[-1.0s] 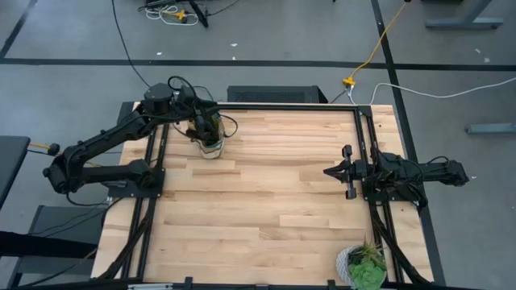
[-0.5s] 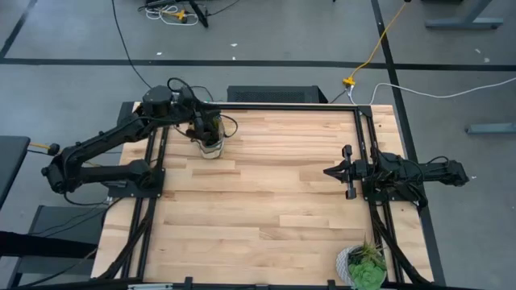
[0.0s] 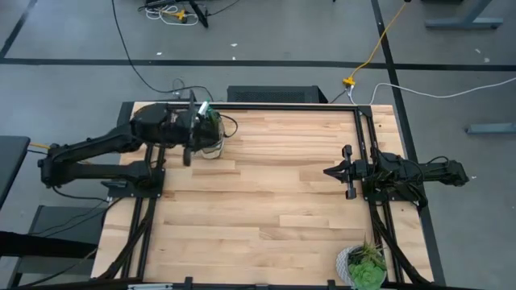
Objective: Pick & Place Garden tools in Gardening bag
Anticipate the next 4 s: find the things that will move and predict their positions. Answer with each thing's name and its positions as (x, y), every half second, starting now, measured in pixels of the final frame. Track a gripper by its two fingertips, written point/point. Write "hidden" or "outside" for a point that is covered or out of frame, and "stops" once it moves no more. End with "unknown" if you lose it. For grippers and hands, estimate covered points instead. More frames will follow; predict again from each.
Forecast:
robot's left gripper: (219, 133)/(220, 140) (197, 148)/(195, 156) (191, 163)/(188, 171) (194, 166)/(192, 174) (197, 165)/(196, 172) (203, 172)/(201, 178) stops

